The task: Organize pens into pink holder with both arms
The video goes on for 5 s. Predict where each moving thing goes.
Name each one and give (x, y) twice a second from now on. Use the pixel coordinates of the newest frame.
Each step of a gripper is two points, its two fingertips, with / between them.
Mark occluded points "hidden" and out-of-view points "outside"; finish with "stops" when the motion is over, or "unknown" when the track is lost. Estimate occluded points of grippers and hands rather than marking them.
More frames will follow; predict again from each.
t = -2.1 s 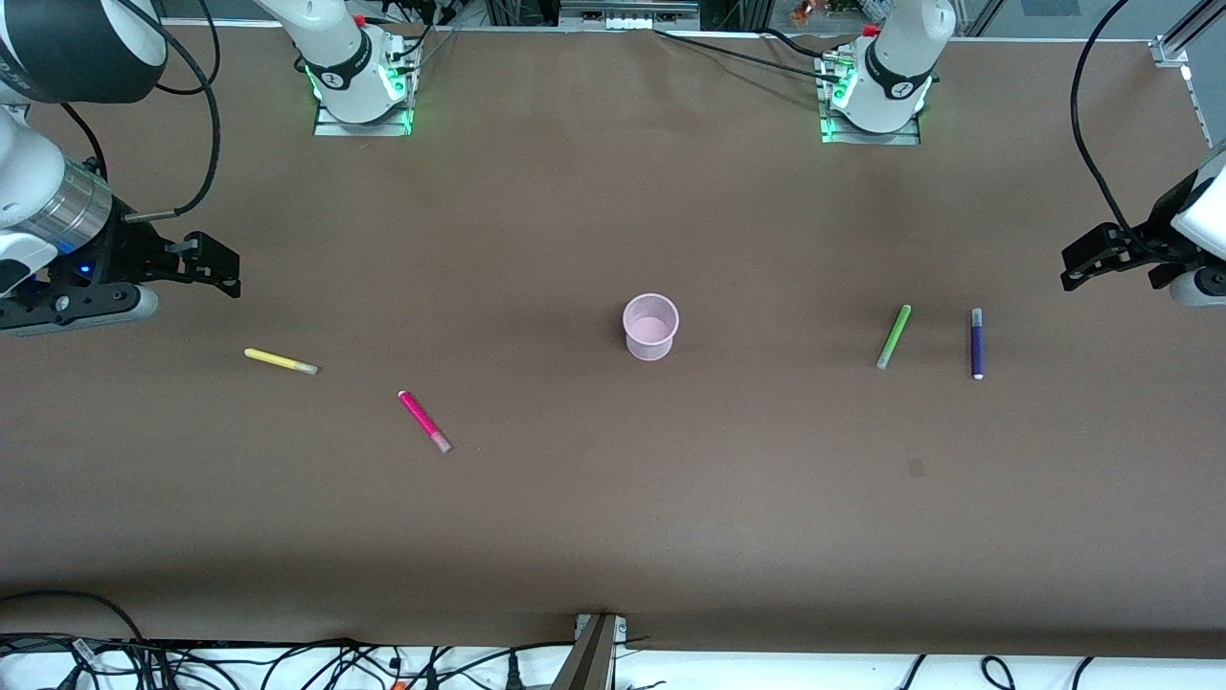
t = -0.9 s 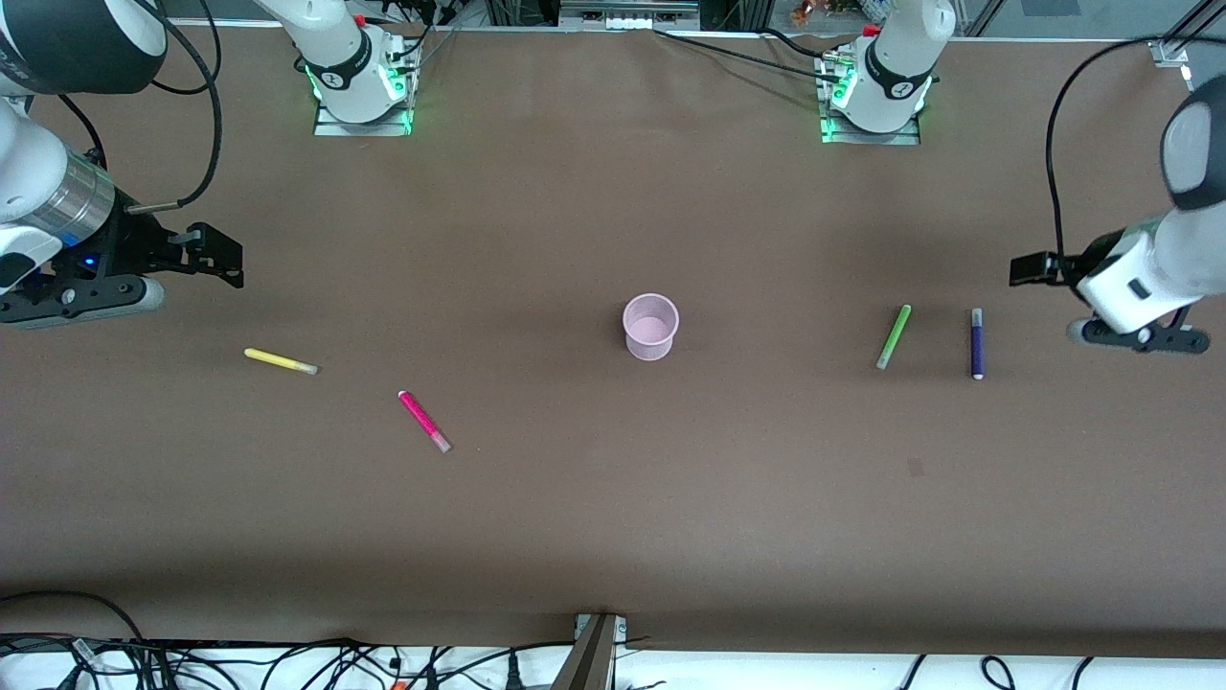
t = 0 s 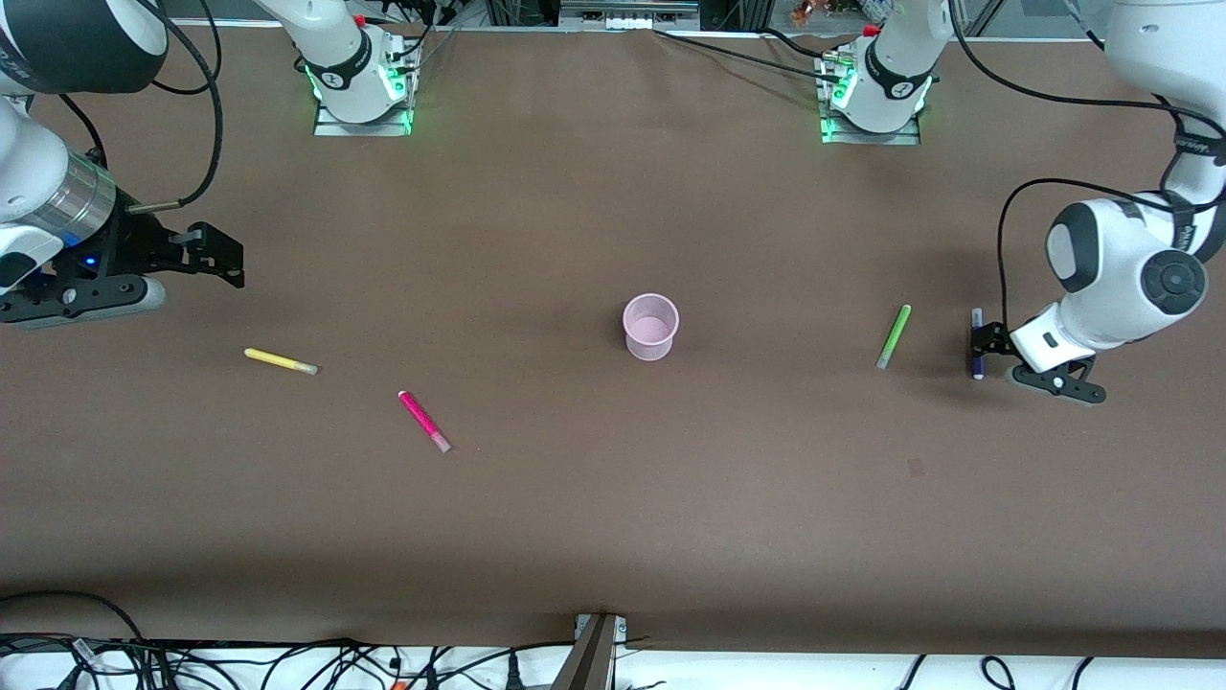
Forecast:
purple pen: (977, 343) (977, 343) (977, 343) (997, 341) (962, 339) (848, 338) (735, 338) (661, 333) (641, 327) stops
robot's left gripper: (978, 353)/(1032, 368) (961, 351)/(1006, 364) (969, 358)/(987, 363) (972, 357)/(981, 360) (990, 353)/(1001, 358) (843, 328)/(852, 336) (717, 321)/(725, 331) (633, 341)/(640, 350) (622, 331)/(629, 339) (611, 319)/(637, 351) (618, 290)/(654, 335)
robot's right gripper: (161, 294)/(238, 283) (161, 294)/(238, 283) (161, 294)/(238, 282) (162, 294)/(238, 282) (161, 294)/(238, 282) (161, 294)/(238, 283) (161, 294)/(238, 283) (186, 309)/(256, 283) (289, 368)/(345, 339) (373, 411)/(419, 378) (377, 424)/(415, 393)

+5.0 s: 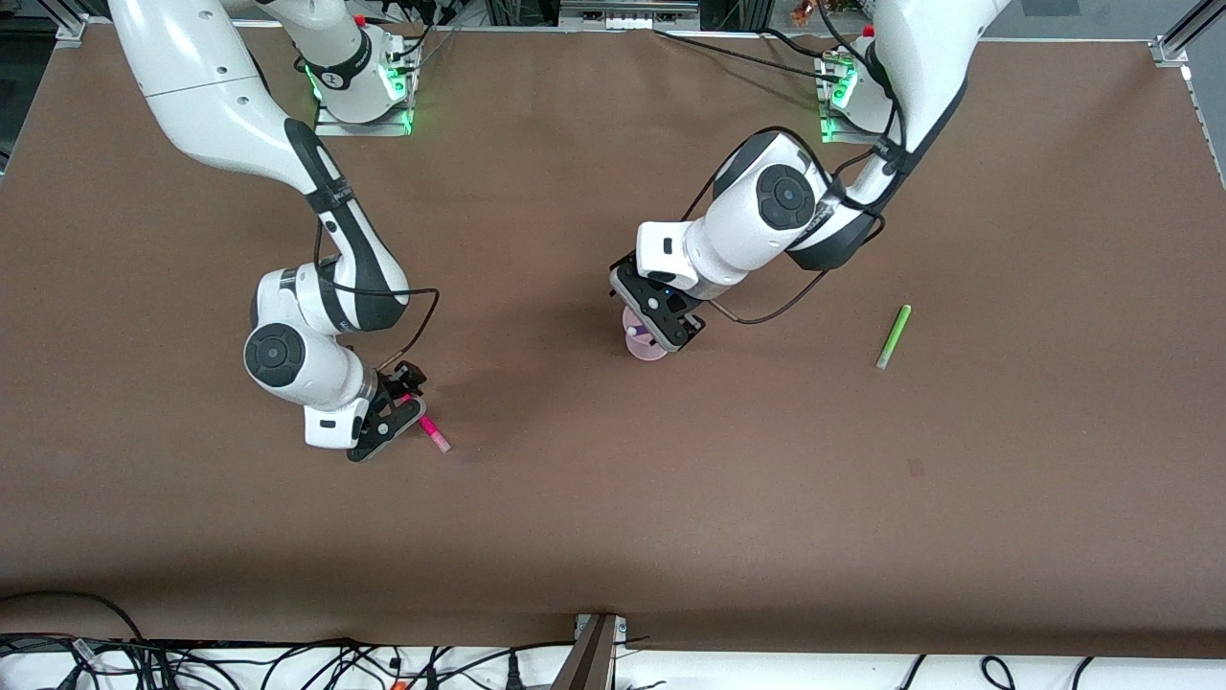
pink pen: (423, 420) (427, 423) (422, 427) (431, 399) (490, 365) (588, 325) (657, 320) (663, 318) (669, 316) (668, 321) (655, 334)
robot's left gripper: (617, 292)/(653, 337) (681, 268)/(729, 306) (819, 309)/(889, 325) (1003, 339)/(1079, 332) (1064, 265)/(1148, 256) (1085, 254)/(1164, 248) (1075, 259)/(1154, 254) stops
robot's right gripper: (376, 424)/(415, 393) (388, 415)/(415, 393) (397, 407)/(405, 401) (416, 369)/(425, 366) (495, 327)/(503, 330) (598, 300)/(604, 309) (679, 298)/(682, 309) (697, 290)/(699, 301) (700, 290)/(702, 301) (691, 298)/(694, 311) (685, 287)/(692, 326)

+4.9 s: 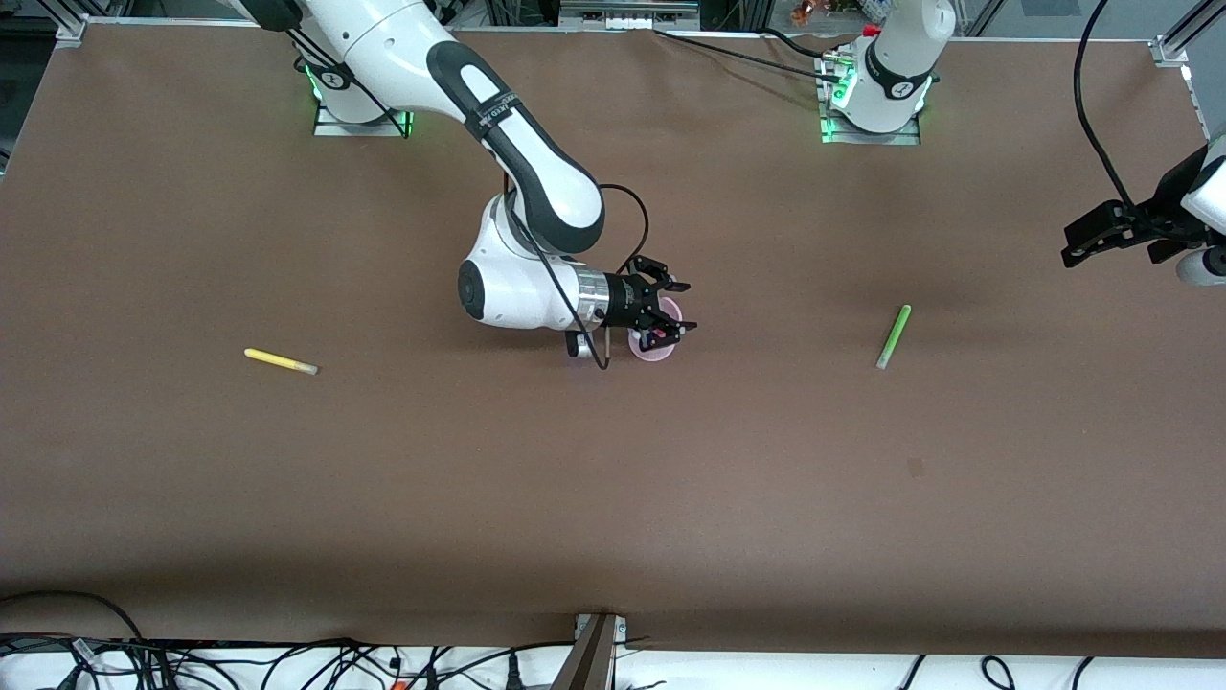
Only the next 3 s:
robot's right gripper: (686, 289)/(692, 324) (664, 295)/(677, 347) (615, 314)/(634, 364) (527, 282)/(562, 324) (389, 257)/(438, 281) (255, 252)/(317, 257) (182, 248)/(254, 244)

